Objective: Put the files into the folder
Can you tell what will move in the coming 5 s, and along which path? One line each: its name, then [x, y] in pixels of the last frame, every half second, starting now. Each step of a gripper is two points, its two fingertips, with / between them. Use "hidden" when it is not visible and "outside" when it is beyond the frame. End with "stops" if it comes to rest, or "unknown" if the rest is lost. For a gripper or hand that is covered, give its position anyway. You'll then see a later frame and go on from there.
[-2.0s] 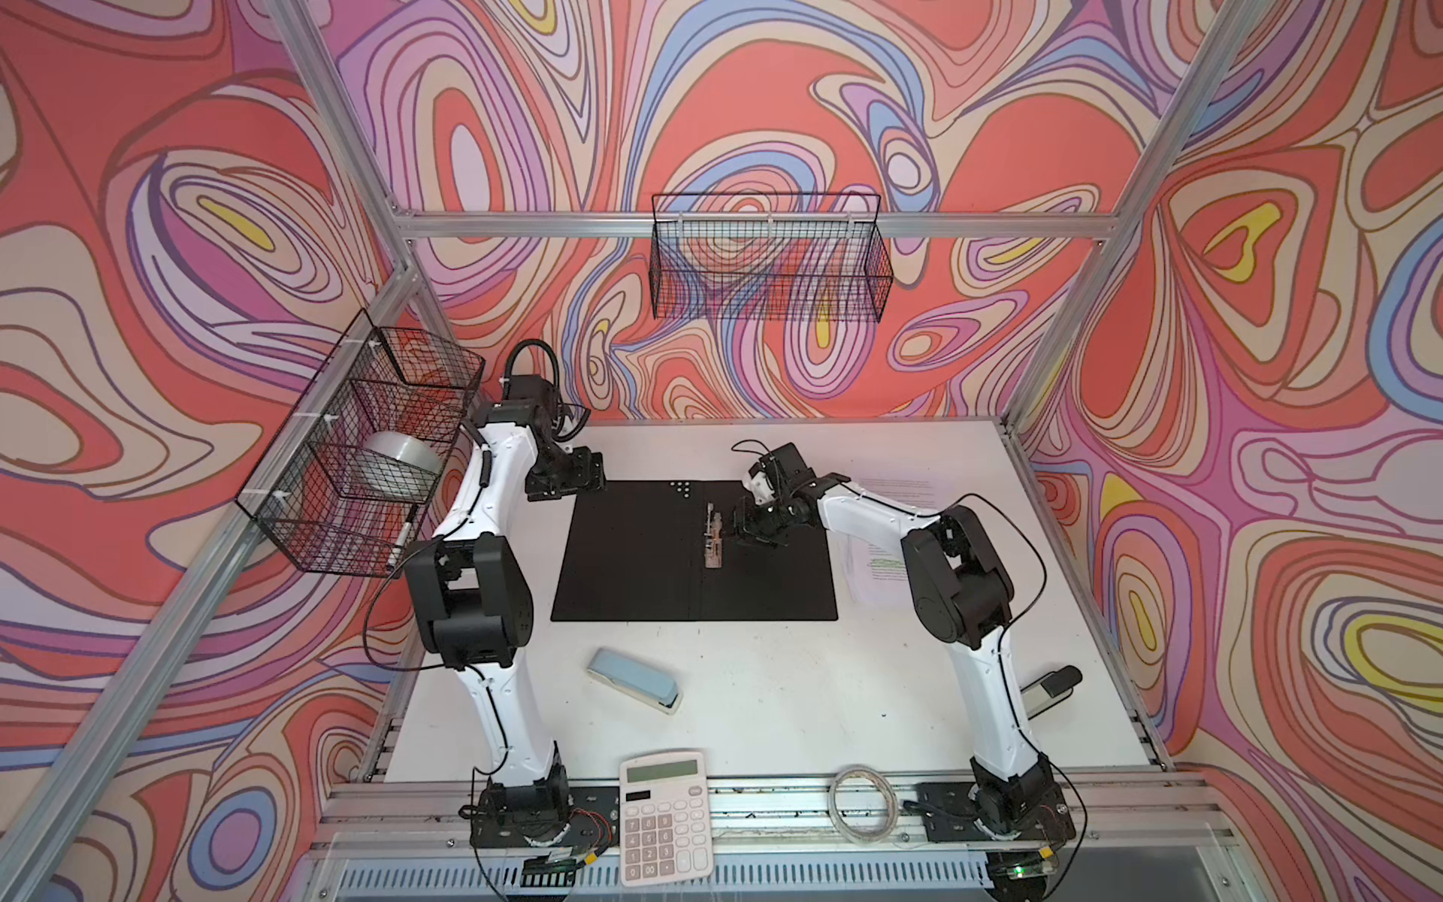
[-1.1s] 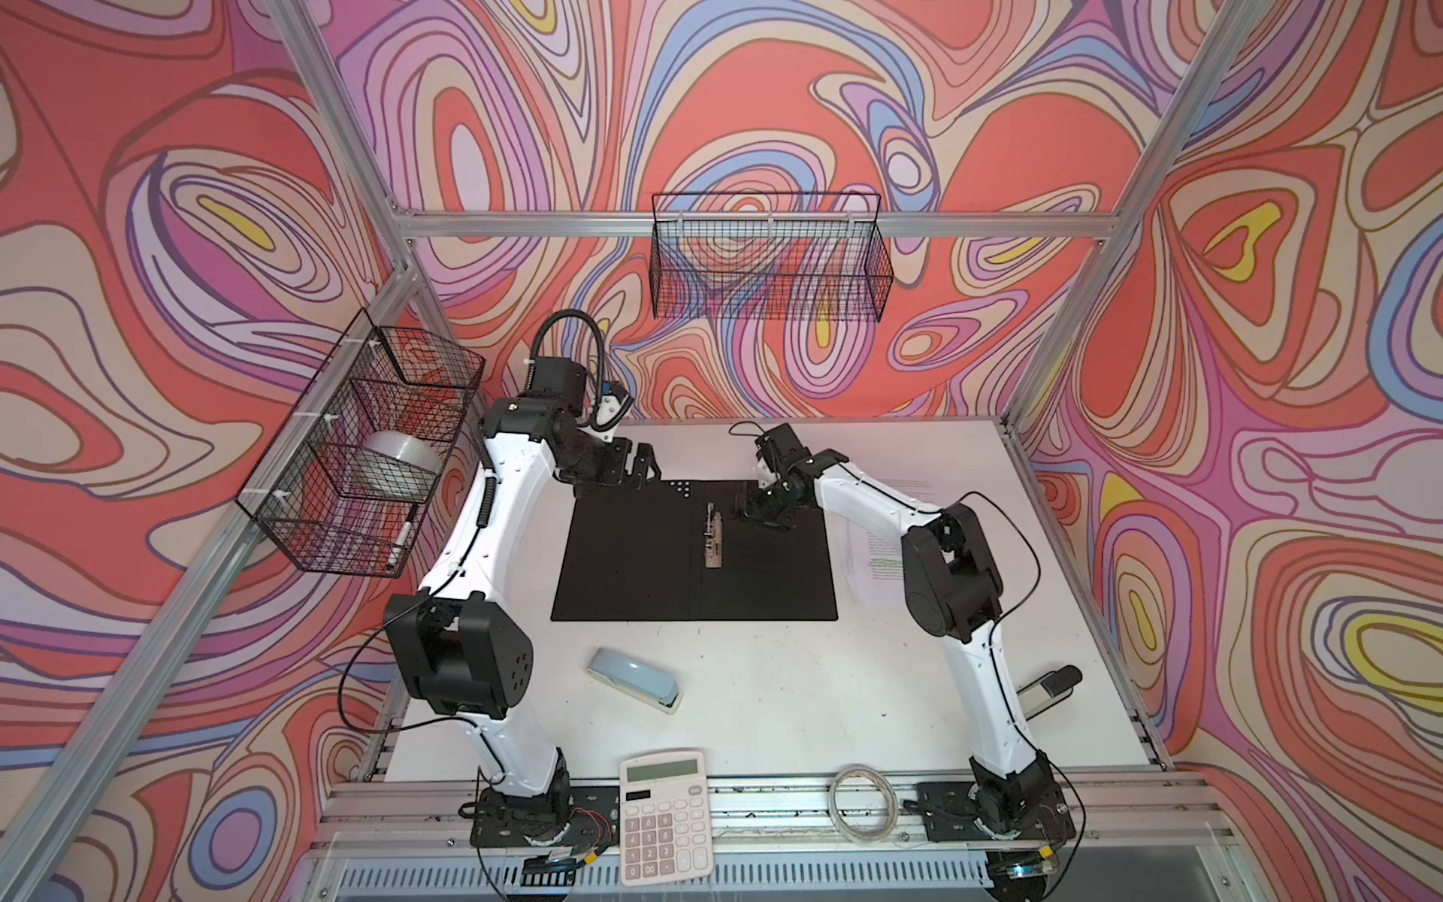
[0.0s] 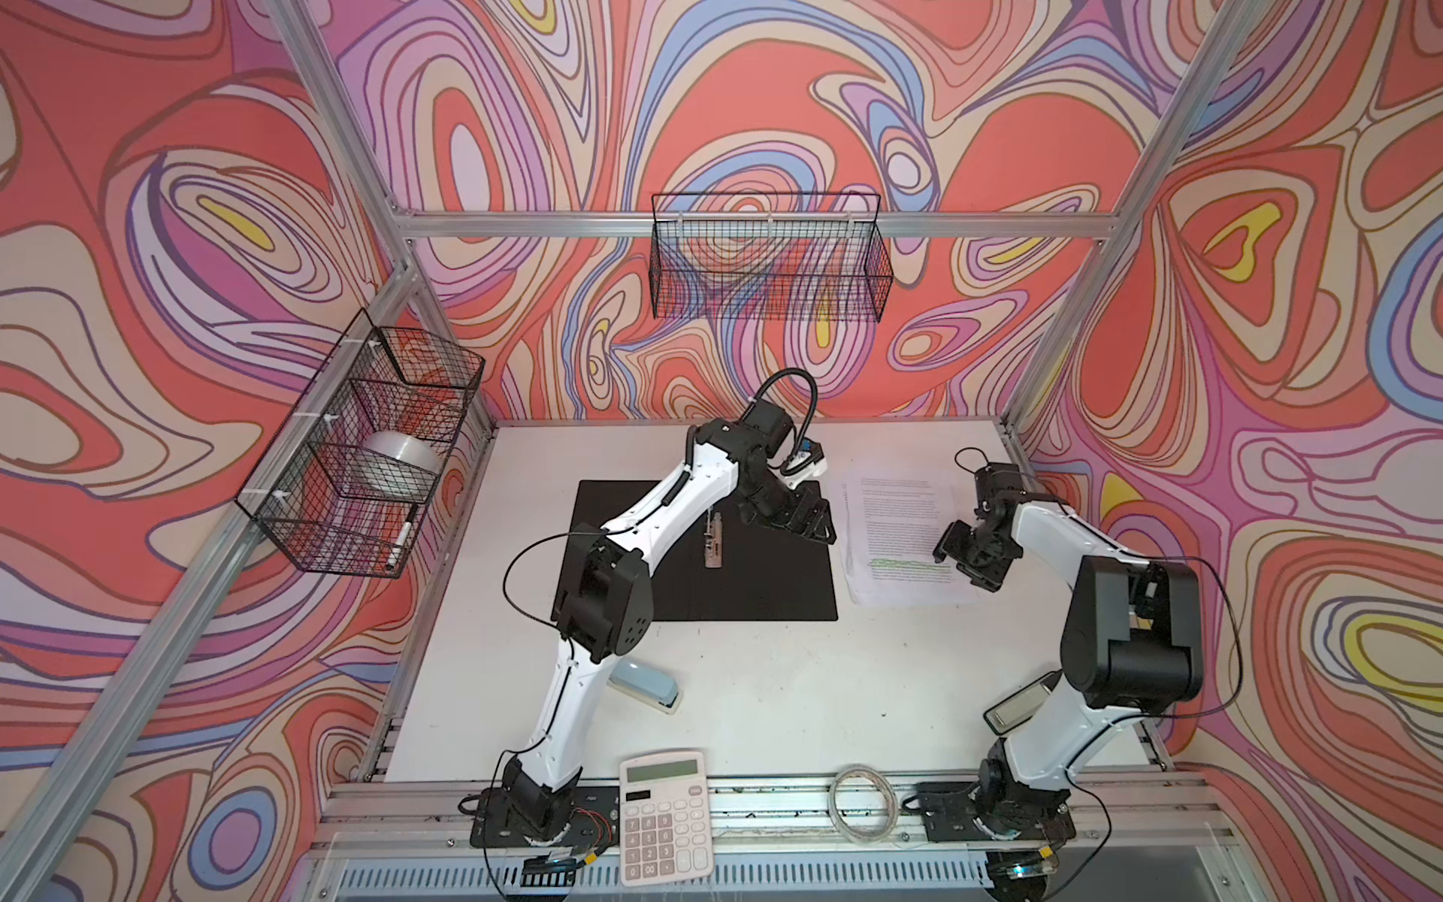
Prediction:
printed sheet with green highlight: [904, 539] [904, 537] [902, 533] [898, 532] [896, 532] [895, 532] [895, 532] [893, 532] [893, 531] [897, 518] [903, 498]
robot's left gripper: [793, 530]/[833, 540] [785, 541]/[824, 553] [778, 548]/[817, 562] [816, 531]/[855, 541] [825, 549]/[865, 554] [832, 548]/[872, 557] [835, 554]/[873, 563] [837, 557]/[875, 566] [837, 558]/[875, 566] [835, 556]/[874, 565] [770, 456]/[809, 455]
robot's right gripper: [938, 560]/[972, 581] [938, 562]/[971, 580] [950, 566]/[967, 574] [945, 573]/[954, 578] [938, 564]/[965, 578] [938, 569]/[966, 586] [932, 562]/[958, 579] [922, 558]/[945, 573] [915, 557]/[934, 572] [918, 561]/[923, 565] [926, 527]/[927, 528]

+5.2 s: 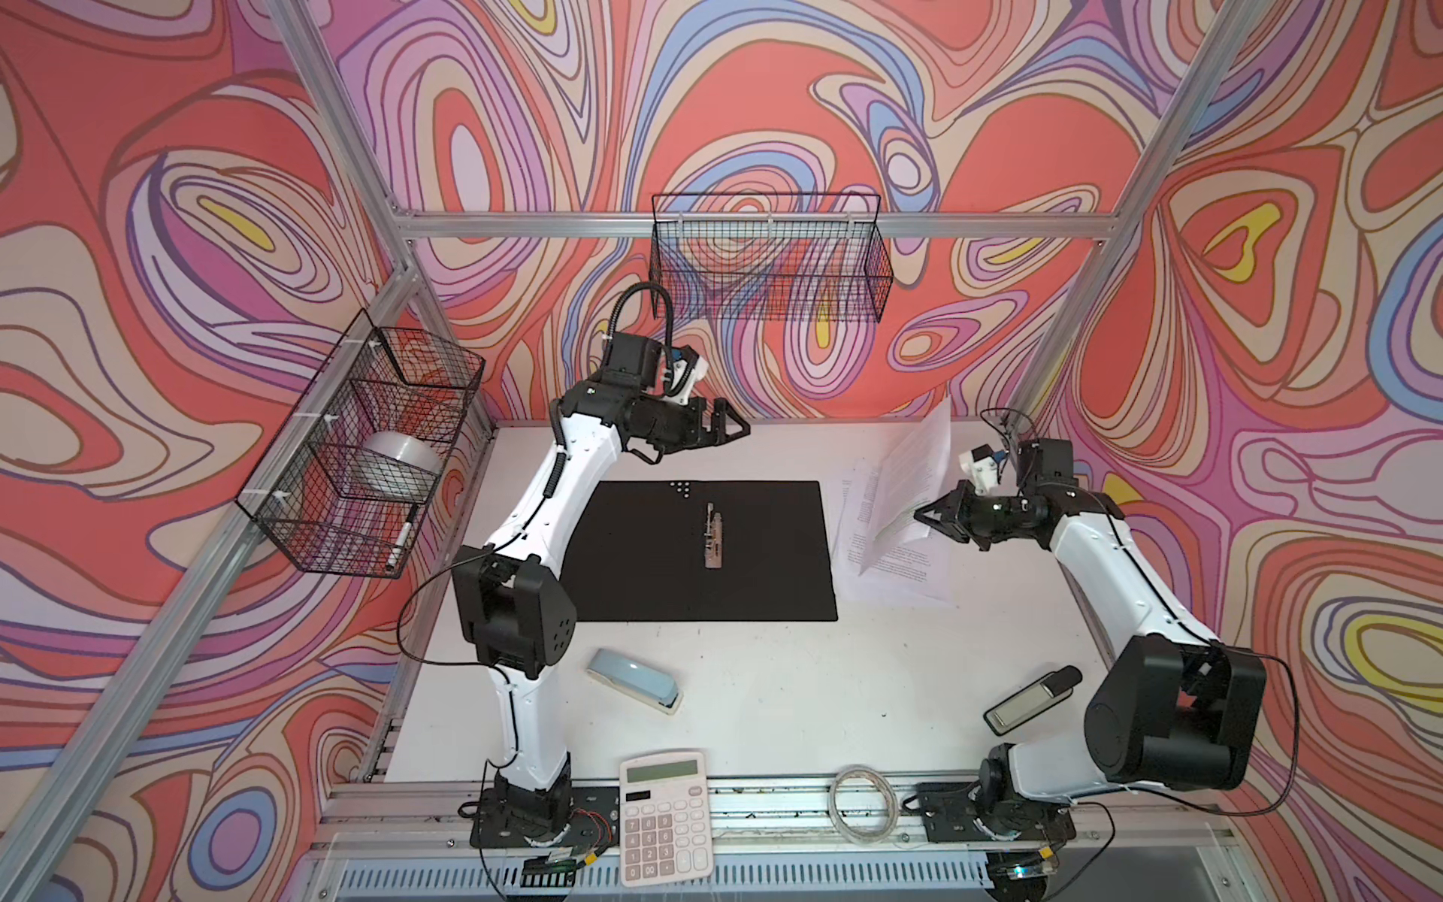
printed sheet with green highlight: [906, 489] [832, 500] [781, 505] [769, 539] stops
robot's left gripper: [708, 439]/[748, 431] [659, 456]/[698, 440] [651, 455]/[690, 438] [652, 456]/[691, 439] [653, 457]/[692, 439] [655, 459]/[693, 440] [657, 460]/[694, 442] [658, 462]/[695, 443] [661, 462]/[698, 444] [738, 499]/[776, 497] [736, 516]/[774, 513]
robot's right gripper: [914, 515]/[915, 515] [820, 512]/[821, 513] [808, 534]/[809, 535] [802, 557]/[804, 558] [803, 561]/[805, 564] [795, 563]/[811, 576] [801, 582]/[811, 587] [799, 597]/[807, 601] [805, 545]/[832, 554] [920, 537]/[950, 555] [915, 569]/[950, 585]

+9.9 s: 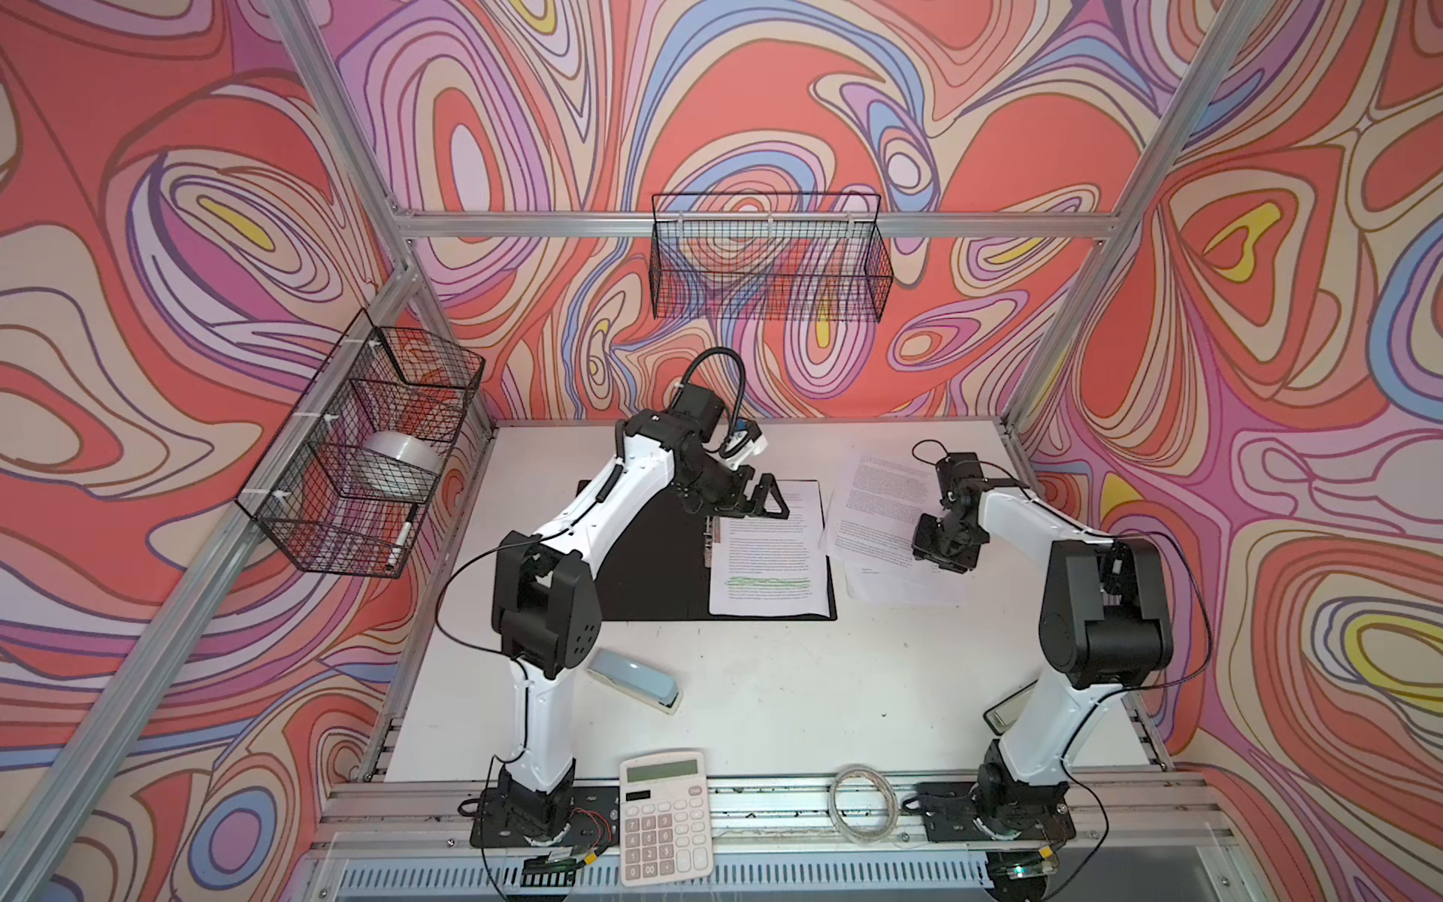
printed sheet with plain text: [884, 516] [886, 516] [886, 516] [886, 516] [886, 516] [887, 514] [886, 508] [854, 494] [806, 513] [780, 530] [778, 544]
robot's left gripper: [746, 515]/[786, 516] [799, 534]/[835, 543] [808, 541]/[837, 546] [817, 534]/[842, 538] [821, 538]/[837, 541] [828, 540]/[830, 540] [833, 531]/[834, 531] [821, 495]/[822, 495] [749, 521]/[750, 520] [732, 554]/[733, 553] [716, 574]/[730, 569]
robot's right gripper: [918, 557]/[939, 565] [911, 544]/[929, 553] [911, 555]/[925, 565] [907, 562]/[921, 572] [908, 561]/[921, 571] [909, 561]/[922, 571] [910, 565]/[922, 574] [912, 563]/[924, 572] [909, 560]/[921, 569] [881, 566]/[894, 574] [856, 560]/[869, 567]

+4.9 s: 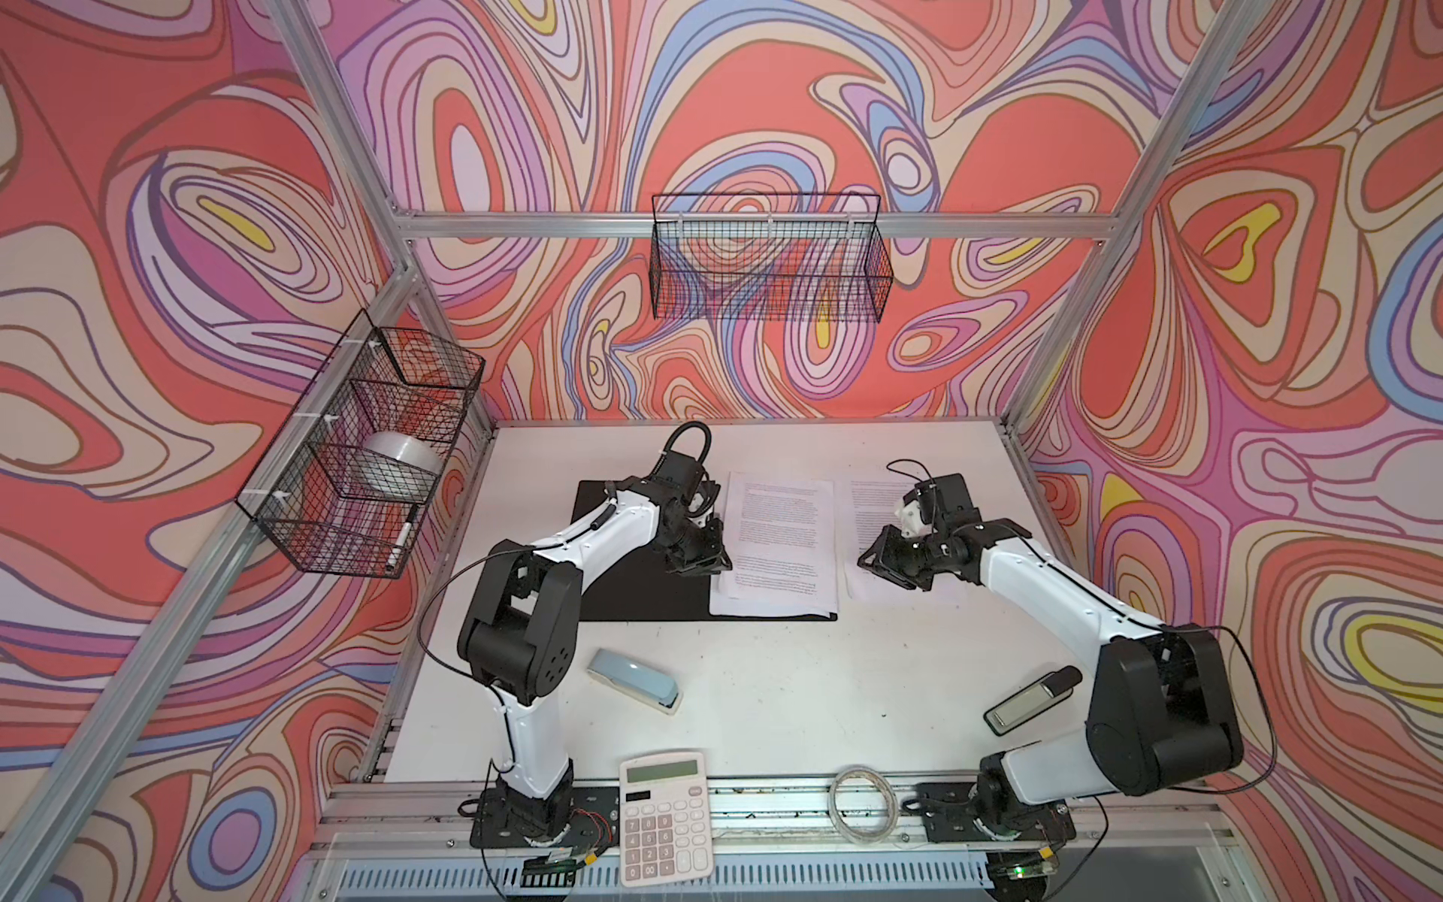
robot's left gripper: [719, 570]/[729, 567] [706, 556]/[728, 550] [680, 505]/[717, 500] [670, 530]/[707, 522] [674, 542]/[710, 533] [676, 549]/[711, 539] [685, 543]/[718, 532] [686, 541]/[720, 530] [684, 537]/[717, 527] [694, 555]/[723, 550] [714, 577]/[739, 576]
robot's right gripper: [858, 561]/[871, 569] [838, 548]/[851, 555] [824, 530]/[840, 537] [824, 528]/[841, 534] [822, 530]/[839, 536] [818, 528]/[835, 533] [810, 525]/[827, 529] [803, 527]/[820, 530] [812, 518]/[831, 522] [805, 552]/[819, 556] [805, 580]/[817, 584]

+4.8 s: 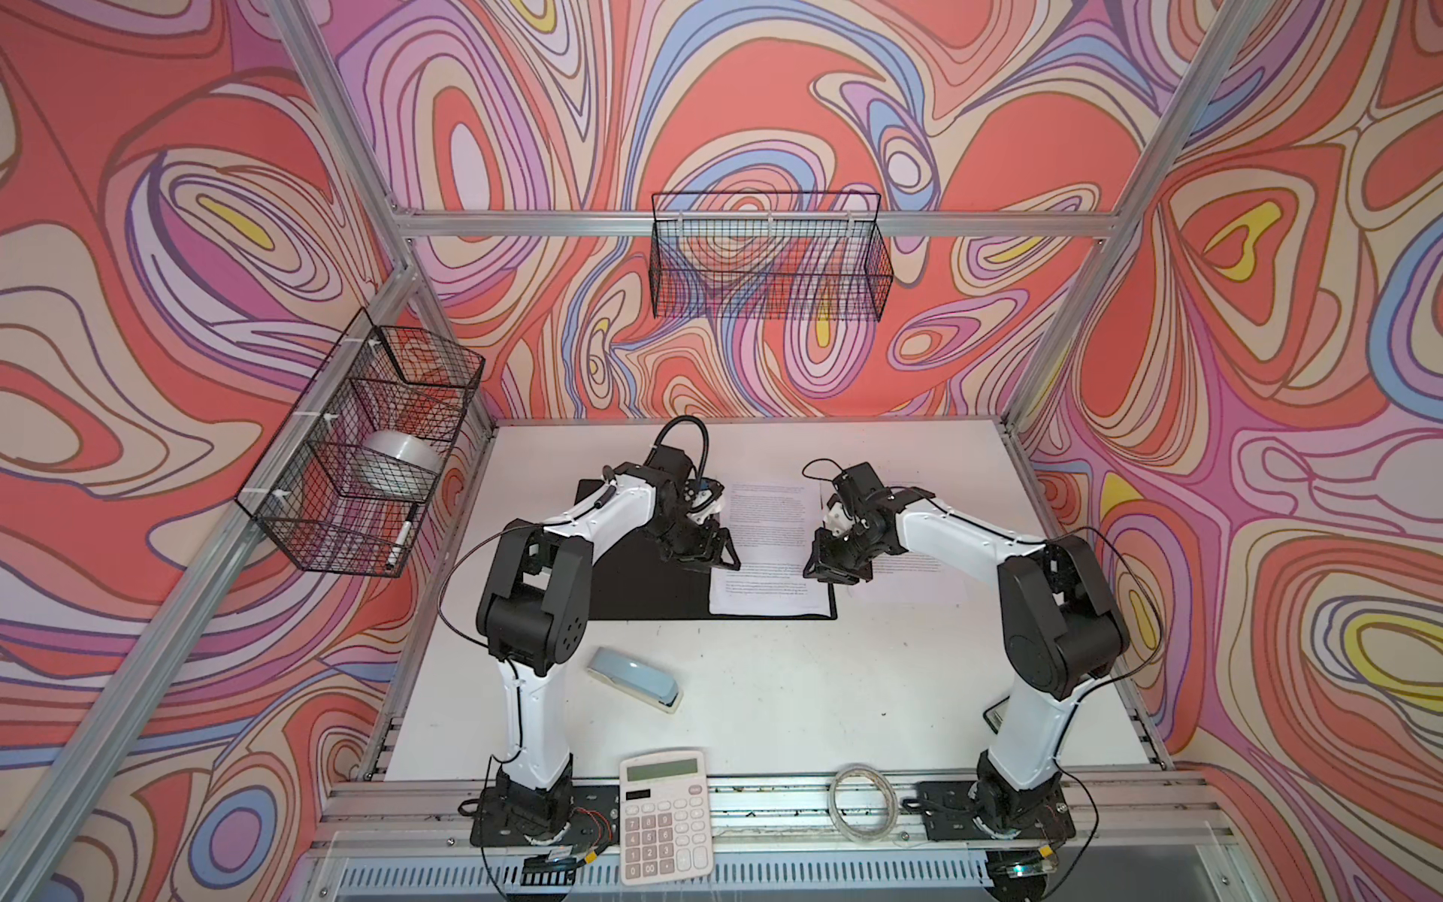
robot's left gripper: [710, 570]/[737, 568] [712, 582]/[737, 581] [709, 584]/[735, 583] [701, 584]/[725, 585] [709, 595]/[722, 596] [716, 594]/[722, 594] [704, 596]/[727, 597] [701, 544]/[733, 550] [685, 512]/[718, 516] stops
robot's right gripper: [804, 575]/[817, 579] [807, 587]/[820, 592] [812, 590]/[825, 594] [817, 572]/[831, 576] [821, 561]/[834, 565] [820, 560]/[834, 565] [828, 558]/[850, 564] [855, 570]/[879, 573] [840, 584]/[863, 582] [845, 591]/[864, 589] [853, 590]/[861, 589]

